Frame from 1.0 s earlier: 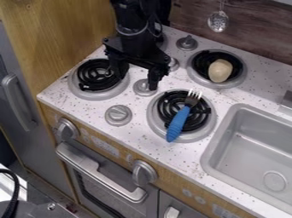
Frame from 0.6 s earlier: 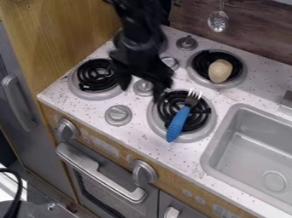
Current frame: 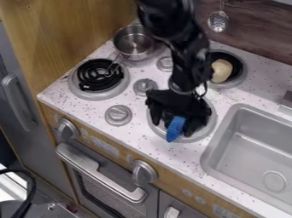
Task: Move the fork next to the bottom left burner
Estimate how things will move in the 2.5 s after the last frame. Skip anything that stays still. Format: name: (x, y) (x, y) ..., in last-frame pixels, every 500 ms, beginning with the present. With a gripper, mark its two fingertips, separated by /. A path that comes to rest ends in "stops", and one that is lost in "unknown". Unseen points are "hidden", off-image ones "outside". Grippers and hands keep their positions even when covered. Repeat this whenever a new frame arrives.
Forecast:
blue-handled fork: (182, 116) (186, 117) (185, 120) (163, 102) (141, 85) (123, 71)
black robot gripper: (156, 125)/(188, 136) (166, 129)/(194, 137) (168, 133)/(185, 140) (148, 115)/(163, 121) (127, 97)/(141, 102) (111, 83)/(123, 87)

